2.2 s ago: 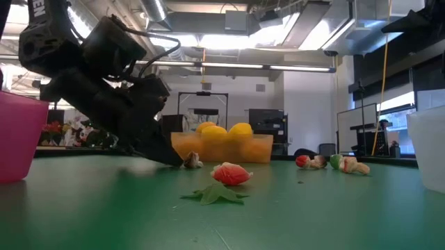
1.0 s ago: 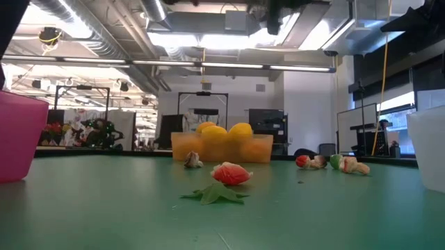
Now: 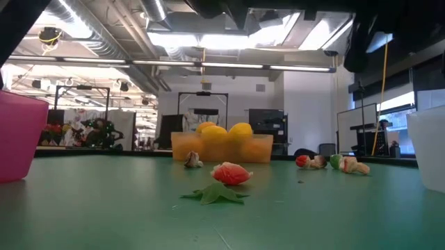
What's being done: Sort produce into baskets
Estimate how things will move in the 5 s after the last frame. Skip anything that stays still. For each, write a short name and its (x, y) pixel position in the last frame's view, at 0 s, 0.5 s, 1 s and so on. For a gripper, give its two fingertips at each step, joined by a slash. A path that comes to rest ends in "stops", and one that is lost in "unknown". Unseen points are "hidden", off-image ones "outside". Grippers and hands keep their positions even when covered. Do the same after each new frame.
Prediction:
robot's left gripper: outside outside outside outside outside (325, 34)/(347, 2) (259, 27)/(273, 11) (201, 53)/(213, 37) (190, 81)/(202, 68) (196, 126)/(210, 119) (187, 165)/(204, 160)

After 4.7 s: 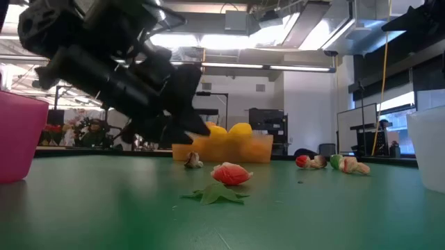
crumpled white and dark brown scrap: (193, 160) (196, 161) (198, 161) (246, 88) hidden hidden hidden hidden hidden hidden hidden
robot's left gripper: (195, 142)/(210, 135) (185, 169)/(202, 165) (193, 167)/(201, 165) (238, 107)/(245, 100) outside outside outside outside outside outside outside

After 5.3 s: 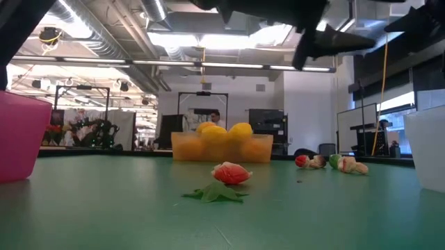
small red and white scrap: (302, 161) (302, 161) (302, 161) (302, 161) hidden hidden hidden (371, 37) hidden hidden hidden
robot's left gripper: (378, 40)/outside (328, 103)/(349, 94) (308, 132)/(326, 126) (310, 166)/(329, 163) (309, 172)/(322, 171) (314, 169)/(319, 169) (334, 113)/(338, 110) outside outside (365, 68)/(382, 53) (333, 109)/(350, 99)

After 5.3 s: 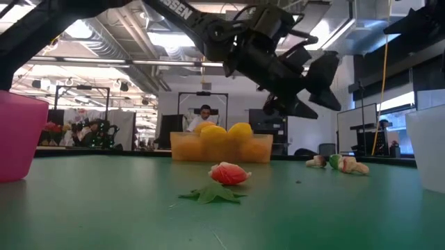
beige and brown scrap: (316, 162) (316, 162) (316, 162) (316, 162) (316, 162) hidden hidden hidden hidden hidden (439, 176)
green and white scrap: (339, 162) (344, 162) (348, 161) (354, 162) (363, 163) stops
robot's left gripper: (318, 117)/(339, 110) (314, 157)/(336, 153) (312, 175)/(333, 175) (314, 176)/(327, 178) (320, 163)/(329, 163) (342, 113)/(351, 110) outside outside outside outside (434, 25)/outside

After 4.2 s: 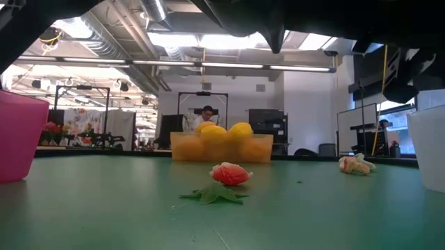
cream scrap with red streaks: (354, 166) (354, 166) (354, 166) (354, 166) (352, 166) (346, 166) (339, 167) (339, 167) (339, 164) hidden hidden
robot's left gripper: outside outside (394, 59)/(425, 36) (365, 117)/(389, 109) (366, 160)/(391, 156) (358, 163)/(383, 162) (353, 176)/(381, 177) (349, 190)/(374, 191) (361, 177)/(368, 177) (368, 83)/(375, 80) outside

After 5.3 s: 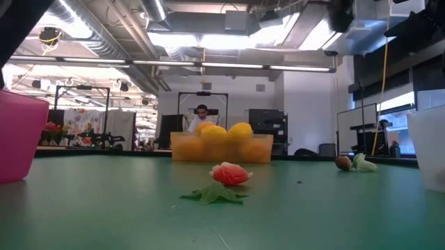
robot's left gripper: outside outside outside outside (405, 76)/(432, 60) (344, 91)/(355, 87) (325, 134)/(334, 133) (249, 77)/(256, 71) (212, 121)/(220, 115) (242, 87)/(248, 79) (296, 83)/(301, 76)
robot's right gripper: (399, 0)/(390, 35) (399, 0)/(390, 34) (402, 2)/(391, 36) (402, 2)/(391, 36) (408, 7)/(396, 40) (409, 16)/(397, 45) (406, 23)/(395, 48) (402, 23)/(391, 45) (400, 22)/(390, 45) (397, 20)/(388, 43) (396, 19)/(388, 42)

